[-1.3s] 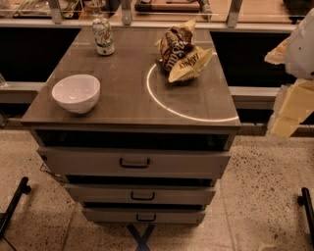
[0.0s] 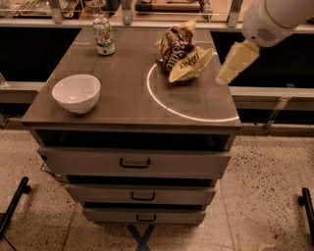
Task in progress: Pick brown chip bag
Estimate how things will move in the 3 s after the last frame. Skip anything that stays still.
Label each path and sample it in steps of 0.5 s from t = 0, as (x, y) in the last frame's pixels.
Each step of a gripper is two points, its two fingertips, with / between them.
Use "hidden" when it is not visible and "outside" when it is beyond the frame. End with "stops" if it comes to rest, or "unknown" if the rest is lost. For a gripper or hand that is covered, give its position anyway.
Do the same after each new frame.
brown chip bag: (183, 52) (183, 52) (183, 52) (185, 50) (190, 46) (202, 36) (206, 24)
robot gripper: (221, 82)/(244, 32) (199, 73)/(221, 31) (177, 64)/(198, 29) (176, 64)/(190, 39) (185, 57)/(191, 46) (199, 40)/(202, 34) (204, 26)/(208, 20)

